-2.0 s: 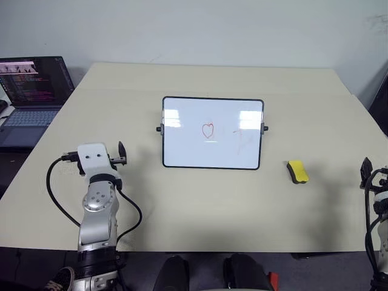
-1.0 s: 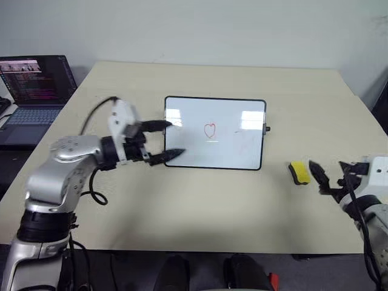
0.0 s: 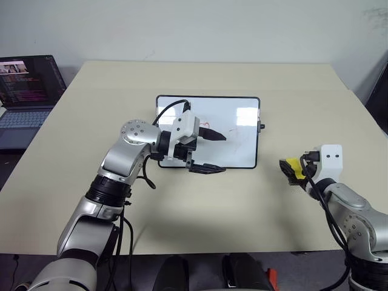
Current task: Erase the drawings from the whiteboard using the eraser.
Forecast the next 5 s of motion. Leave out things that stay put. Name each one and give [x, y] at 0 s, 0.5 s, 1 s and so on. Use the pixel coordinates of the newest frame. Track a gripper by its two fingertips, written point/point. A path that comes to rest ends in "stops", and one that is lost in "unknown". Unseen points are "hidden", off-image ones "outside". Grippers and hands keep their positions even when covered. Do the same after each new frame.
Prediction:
right gripper: [279, 160]/[306, 155] [279, 161]/[304, 155] [281, 162]/[306, 156] [281, 161]/[306, 155] [279, 161]/[304, 155] [283, 161]/[307, 155] [287, 162]/[312, 157] [286, 161]/[311, 156] [281, 161]/[305, 156] stops

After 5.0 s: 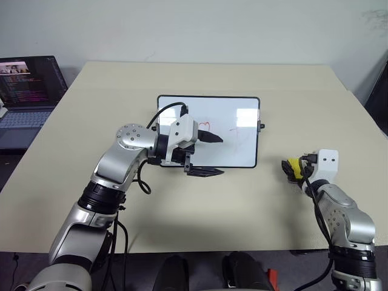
left gripper: [224, 141]/[225, 172] [216, 141]/[222, 170] [220, 141]/[226, 170] stops
right gripper: [282, 160]/[307, 156] [292, 149]/[321, 150] [278, 156]/[304, 155] [283, 161]/[306, 157] [281, 159]/[304, 155] [282, 155]/[306, 152] [285, 151]/[310, 152] [288, 154]/[310, 153] [287, 154]/[310, 148] [279, 155]/[302, 151] [280, 159]/[303, 154]

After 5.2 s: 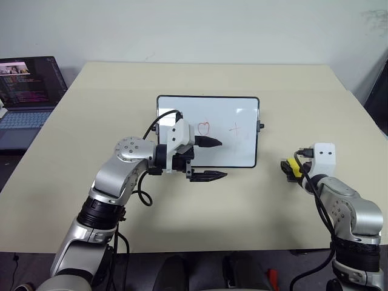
yellow and black eraser: [295, 170] [296, 168] [279, 160] [231, 143] [189, 127] hidden hidden hidden hidden hidden hidden
left gripper: [222, 144]/[228, 174] [219, 146]/[225, 175] [194, 146]/[206, 171] [157, 140]/[175, 158] [148, 132]/[167, 148] [150, 136]/[169, 152] [149, 133]/[168, 149] [149, 132]/[169, 147] [149, 131]/[169, 146] [149, 129]/[170, 143] [150, 129]/[171, 143]
right gripper: [281, 161]/[304, 156] [285, 160]/[303, 155] [269, 155]/[284, 150] [221, 142]/[236, 135] [179, 130]/[192, 120] [169, 127]/[181, 116] [167, 124]/[179, 113] [166, 122]/[177, 110] [166, 122]/[175, 110] [171, 124]/[179, 112] [169, 123]/[178, 111]

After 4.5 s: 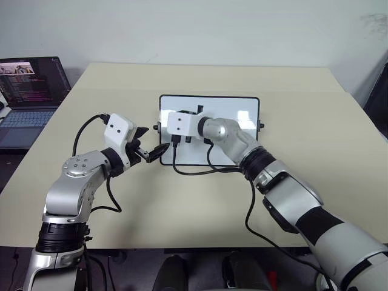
yellow and black eraser: hidden hidden hidden hidden [223, 124] [228, 141] [226, 143] hidden hidden hidden hidden
left gripper: [149, 129]/[170, 143] [150, 129]/[171, 143] [151, 129]/[171, 144] [157, 128]/[177, 143] [166, 127]/[184, 143] [168, 129]/[184, 146] [170, 132]/[184, 152] [172, 136]/[185, 157] [175, 137]/[187, 159] [179, 138]/[190, 160] [180, 138]/[192, 159]
right gripper: [171, 124]/[179, 112] [169, 123]/[178, 111] [169, 123]/[178, 112] [180, 120]/[191, 109] [210, 124]/[224, 114] [216, 142]/[229, 131] [217, 146]/[228, 133] [209, 136]/[219, 124] [205, 131]/[215, 119] [206, 121]/[217, 110] [209, 124]/[219, 113]

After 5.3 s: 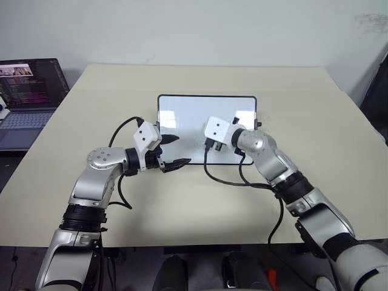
yellow and black eraser: hidden hidden [207, 125] [207, 121] [225, 125] [251, 166] [247, 150] [244, 134] [246, 124] [244, 126] [235, 135]
left gripper: [180, 138]/[192, 159] [172, 142]/[185, 161] [171, 140]/[184, 160] [174, 139]/[187, 159] [186, 132]/[199, 152] [198, 133]/[210, 155] [198, 133]/[210, 155] [197, 133]/[209, 155] [198, 135]/[209, 157] [198, 138]/[209, 158] [197, 138]/[209, 160]
right gripper: [208, 132]/[218, 120] [206, 141]/[215, 129] [201, 127]/[212, 115] [201, 124]/[212, 112] [210, 124]/[226, 115] [239, 165]/[253, 156] [238, 151]/[251, 141] [236, 136]/[248, 125] [239, 127]/[251, 116] [236, 128]/[248, 118] [228, 137]/[240, 127]

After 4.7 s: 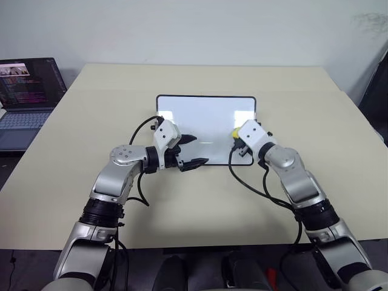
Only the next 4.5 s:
yellow and black eraser: [241, 136] [231, 134] [238, 132] [242, 141] [253, 153] [284, 160] [294, 166] [291, 170] stops
left gripper: [198, 138]/[209, 159] [197, 139]/[209, 160] [197, 139]/[209, 160] [197, 139]/[209, 160] [208, 134]/[218, 158] [232, 139]/[239, 166] [246, 148]/[249, 176] [230, 147]/[236, 172] [181, 144]/[197, 159] [121, 168]/[150, 168]
right gripper: [233, 138]/[246, 128] [224, 137]/[236, 126] [231, 135]/[242, 124] [236, 143]/[247, 132] [244, 155]/[257, 145] [274, 157]/[289, 151] [284, 160]/[300, 155] [275, 159]/[296, 153] [267, 155]/[295, 149] [272, 170]/[300, 169]

